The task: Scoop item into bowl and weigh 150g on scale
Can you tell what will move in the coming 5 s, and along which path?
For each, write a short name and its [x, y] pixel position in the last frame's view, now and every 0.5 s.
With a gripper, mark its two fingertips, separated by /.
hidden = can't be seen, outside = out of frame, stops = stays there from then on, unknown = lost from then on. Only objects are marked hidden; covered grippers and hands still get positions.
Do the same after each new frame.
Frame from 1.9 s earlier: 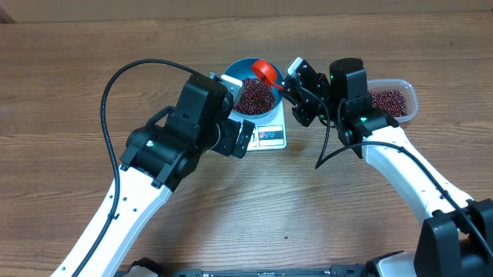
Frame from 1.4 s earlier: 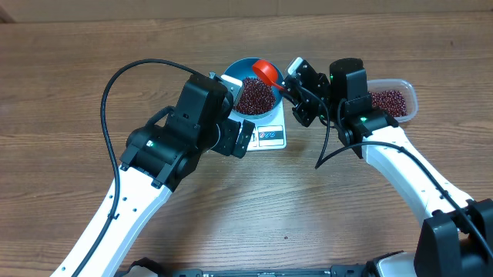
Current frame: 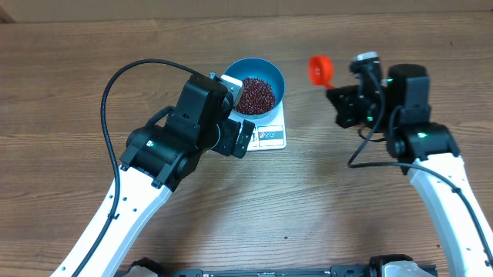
red scoop with blue handle: [325, 78] [402, 87] [399, 96] [395, 105] [394, 111] stops
robot's left gripper: [207, 112]/[247, 128] [207, 112]/[247, 128] [207, 112]/[247, 128] [207, 112]/[247, 128] [207, 112]/[247, 128] [207, 113]/[247, 129] [207, 113]/[247, 129] [207, 113]/[247, 129] [207, 113]/[247, 129] [209, 114]/[249, 129] [238, 132]/[275, 138]
robot's right gripper: [334, 94]/[334, 94] [398, 100]/[398, 100] [386, 116]/[387, 116] [372, 108]/[399, 124] [378, 121]/[409, 139] [382, 123]/[416, 137] [388, 116]/[425, 126] stops

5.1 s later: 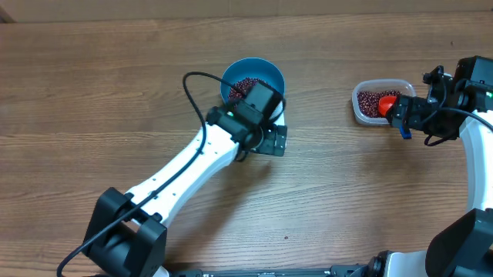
robot's left gripper: [241, 137]/[278, 142] [226, 153]/[264, 152] [225, 152]/[263, 150] [224, 150]/[262, 149] [220, 147]/[259, 145] [199, 124]/[240, 122] [147, 123]/[188, 117] [124, 130]/[167, 127] [121, 153]/[162, 149] [123, 165]/[164, 160] [122, 164]/[164, 161]

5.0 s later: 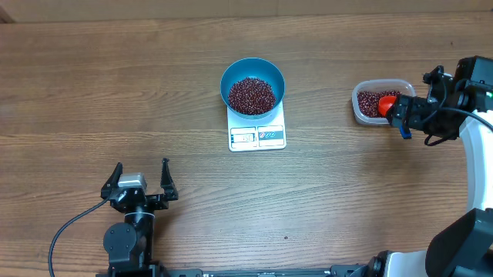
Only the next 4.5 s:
robot's right gripper: [388, 116]/[426, 125] [388, 116]/[426, 125] [388, 116]/[426, 125] [396, 92]/[436, 100] [382, 125]/[424, 124] [368, 148]/[406, 149] [356, 156]/[398, 151] stops

